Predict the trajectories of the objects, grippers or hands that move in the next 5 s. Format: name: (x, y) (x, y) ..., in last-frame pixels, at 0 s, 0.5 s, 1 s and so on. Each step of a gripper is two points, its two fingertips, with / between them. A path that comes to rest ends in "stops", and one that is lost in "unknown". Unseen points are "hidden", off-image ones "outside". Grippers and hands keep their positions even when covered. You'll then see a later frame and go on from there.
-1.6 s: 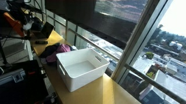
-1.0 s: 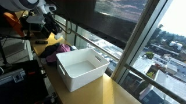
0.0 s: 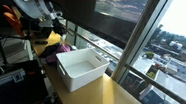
dark teal cloth: (52, 51) (52, 51) (52, 51) (52, 51) (52, 51) (52, 51) (52, 51) (52, 51) (53, 51) (55, 51) (58, 49)
pink cloth: (58, 53) (58, 54) (57, 54) (55, 56) (55, 56) (56, 56) (56, 55) (56, 55) (57, 55) (57, 56) (56, 58)
gripper: (63, 36)/(62, 36) (68, 41)/(64, 41) (68, 53)/(61, 51) (66, 54)/(60, 52) (66, 53)/(59, 51) (67, 39)/(60, 38) (69, 39)/(62, 39) (70, 52)/(64, 50) (71, 58)/(67, 56) (71, 57)/(70, 56) (71, 48)/(71, 48)

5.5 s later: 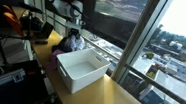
blue patterned cloth: (77, 44) (87, 30) (97, 19) (100, 31) (97, 46) (89, 61) (88, 65) (88, 66) stops
peach cloth: (69, 48) (75, 40) (81, 35) (85, 49) (82, 59) (76, 65) (76, 66) stops
dark teal cloth: (61, 47) (61, 49) (62, 50) (61, 50) (61, 51) (61, 51) (61, 51) (61, 51) (61, 51) (61, 51) (61, 52)
gripper: (74, 42)/(74, 42) (81, 29)/(81, 29) (97, 12)/(97, 12) (108, 17)/(108, 17) (94, 43)/(94, 43) (89, 56)/(87, 55) (93, 44)/(87, 42) (76, 35)/(67, 34) (68, 44)/(60, 44) (67, 55)/(59, 54) (67, 59)/(61, 59)

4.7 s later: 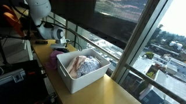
dark teal cloth: (61, 51) (62, 53) (62, 52) (67, 46) (73, 44) (79, 55) (82, 64) (81, 66) stops
gripper: (67, 57)/(59, 57) (67, 58)/(62, 58) (64, 52)/(63, 52) (67, 44)/(65, 44) (84, 29)/(82, 29) (89, 40)/(88, 40) (90, 49)/(83, 48) (87, 46)/(76, 45) (77, 51)/(67, 51) (73, 49)/(63, 49) (64, 46)/(53, 47)

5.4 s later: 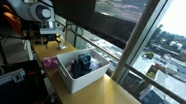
pink cloth: (53, 62) (53, 62) (53, 62) (56, 62) (59, 59) (66, 53) (79, 48) (84, 56) (84, 58) stops
gripper: (59, 47)/(48, 48) (62, 52)/(52, 53) (63, 57)/(55, 58) (65, 62)/(59, 63) (64, 58)/(62, 58) (71, 49)/(69, 49) (86, 44)/(84, 44) (89, 53)/(88, 53) (91, 55)/(86, 54) (95, 44)/(86, 43) (85, 46)/(77, 46)

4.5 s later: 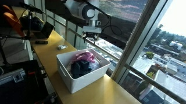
off-white towel: hidden hidden hidden hidden hidden hidden (75, 52) (80, 47) (86, 40) (88, 42) (87, 53)
gripper: (94, 44)/(85, 43) (85, 46)/(76, 46) (77, 47)/(69, 48) (72, 46)/(65, 47) (77, 52)/(71, 54) (78, 56)/(73, 57) (75, 52)/(74, 52) (79, 43)/(78, 43) (87, 30)/(86, 30) (94, 27)/(92, 27) (91, 42)/(86, 41)

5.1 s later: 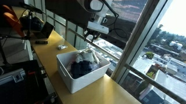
red and white cloth item: hidden hidden hidden hidden hidden hidden hidden hidden hidden (80, 47) (87, 49)
gripper: (91, 43)/(85, 41) (81, 38)/(72, 37) (70, 44)/(61, 45) (68, 48)/(60, 50) (71, 50)/(63, 52) (77, 53)/(70, 56) (81, 58)/(74, 60) (79, 59)/(76, 60) (75, 53)/(74, 53) (80, 45)/(80, 45) (90, 55)/(89, 55)

